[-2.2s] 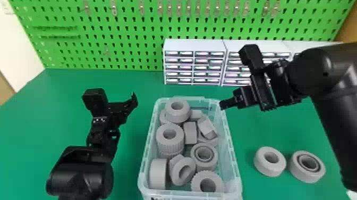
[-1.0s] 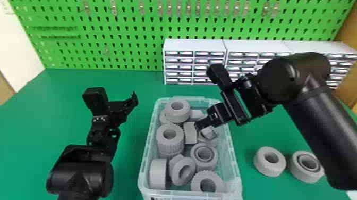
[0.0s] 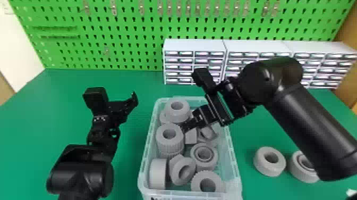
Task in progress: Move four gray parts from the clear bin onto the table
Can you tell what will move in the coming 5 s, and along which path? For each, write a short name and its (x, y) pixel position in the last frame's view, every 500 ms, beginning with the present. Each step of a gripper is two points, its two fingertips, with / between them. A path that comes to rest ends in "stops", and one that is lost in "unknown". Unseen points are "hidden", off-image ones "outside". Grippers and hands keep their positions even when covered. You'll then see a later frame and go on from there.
robot's right gripper: (182, 129)/(195, 125) (178, 131)/(191, 126) (175, 132)/(188, 127) (175, 133)/(188, 128) (172, 132)/(185, 127) (172, 134)/(184, 129) (171, 134)/(184, 129) (171, 134)/(184, 130) (174, 135)/(180, 133) (172, 133)/(178, 131) (177, 130)/(183, 128)

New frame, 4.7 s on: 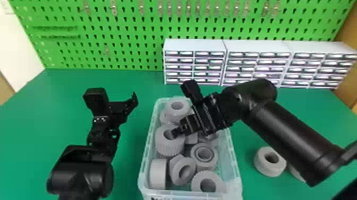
gray ribbed gear: (170, 140) (177, 133) (185, 125) (197, 117) (210, 110) (227, 109) (244, 109) (259, 113) (274, 119) (285, 125) (286, 128)
robot's right gripper: (173, 133)/(179, 131) (179, 126)/(185, 124) (188, 118)/(194, 116) (198, 110)/(204, 109) (215, 104)/(221, 103) (231, 101)/(238, 101) (250, 104)/(257, 104) (265, 109)/(273, 110) (283, 116)/(290, 118) (294, 123)/(302, 125) (295, 125)/(303, 127)

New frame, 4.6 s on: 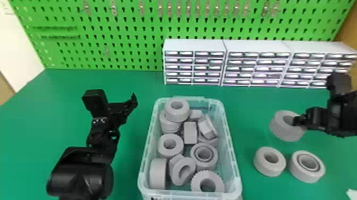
gray ribbed gear: (287, 126) (286, 128) (285, 131) (283, 137) (282, 141) (280, 143) stops
robot's right gripper: (296, 123)/(304, 125) (295, 125)/(302, 128) (293, 130)/(301, 132) (290, 135)/(297, 138) (289, 140)/(297, 142) (288, 141)/(298, 144) (284, 141)/(299, 146) (281, 131)/(297, 135) (277, 113)/(293, 116) (265, 102)/(280, 104) (251, 98)/(266, 98)

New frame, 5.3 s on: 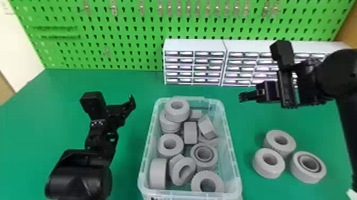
robot's right gripper: (241, 98)/(256, 98) (224, 98)/(238, 96) (204, 104)/(218, 100) (192, 112)/(205, 107) (185, 113)/(199, 107) (177, 110)/(190, 104) (175, 109)/(187, 102) (172, 110)/(184, 102) (171, 112)/(183, 104) (168, 114)/(184, 102) (165, 115)/(182, 102)

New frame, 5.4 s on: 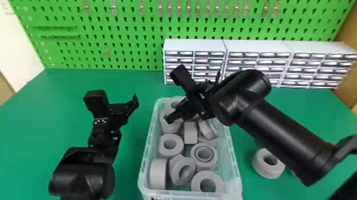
smooth gray ring: (177, 110) (184, 111) (189, 112) (189, 112) (189, 112) (189, 113) (190, 114) (190, 111) (189, 102) (198, 94) (215, 89)
robot's right gripper: (165, 117)/(181, 104) (167, 120)/(182, 106) (166, 116)/(181, 102) (169, 119)/(184, 104) (173, 121)/(186, 108) (179, 120)/(184, 116) (181, 121)/(185, 118) (180, 115)/(185, 111) (178, 108)/(183, 104) (186, 95)/(192, 92) (205, 89)/(211, 87)

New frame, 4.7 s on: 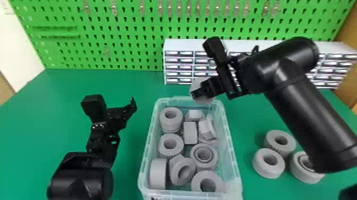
smooth gray ring: (202, 91) (223, 87) (242, 92) (259, 97) (263, 105) (262, 115) (258, 123) (257, 128) (255, 132) (254, 136) (253, 137)
robot's right gripper: (193, 94)/(199, 91) (211, 87)/(217, 86) (230, 90)/(237, 89) (246, 98)/(253, 97) (250, 105)/(256, 104) (248, 116)/(255, 115) (246, 123)/(252, 122) (243, 129)/(249, 128) (242, 133)/(248, 132) (241, 137)/(247, 136) (241, 139)/(247, 138)

